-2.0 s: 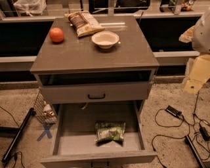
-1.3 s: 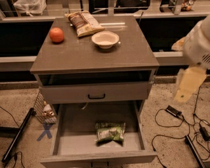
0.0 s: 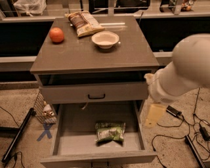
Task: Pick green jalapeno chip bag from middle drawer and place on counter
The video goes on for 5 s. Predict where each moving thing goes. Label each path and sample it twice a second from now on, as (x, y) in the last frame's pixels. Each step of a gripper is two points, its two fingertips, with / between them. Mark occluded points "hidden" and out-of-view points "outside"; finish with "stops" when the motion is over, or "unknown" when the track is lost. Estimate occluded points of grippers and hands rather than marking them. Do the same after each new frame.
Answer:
robot gripper: (148, 126)/(145, 76) (137, 140)/(137, 91) (128, 145)/(129, 100) (120, 145)/(121, 105) (112, 145)/(113, 110) (109, 146)/(112, 115) (107, 147)/(111, 122) (106, 142)/(109, 128) (106, 140)/(108, 131) (106, 140)/(108, 131) (111, 136)/(112, 127)

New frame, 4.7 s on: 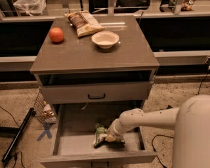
green jalapeno chip bag: (110, 134) (114, 130) (119, 125) (123, 118) (128, 108) (134, 97) (134, 81) (132, 63) (128, 48) (131, 42) (135, 41)
robot gripper: (106, 140)/(108, 131) (113, 133)/(114, 125) (120, 127)/(121, 119) (127, 120)/(128, 111) (133, 109)/(133, 101) (139, 99)/(139, 90) (139, 81)/(138, 72) (136, 62)/(135, 53) (132, 46)/(131, 38) (134, 40)/(132, 33) (138, 39)/(135, 32)

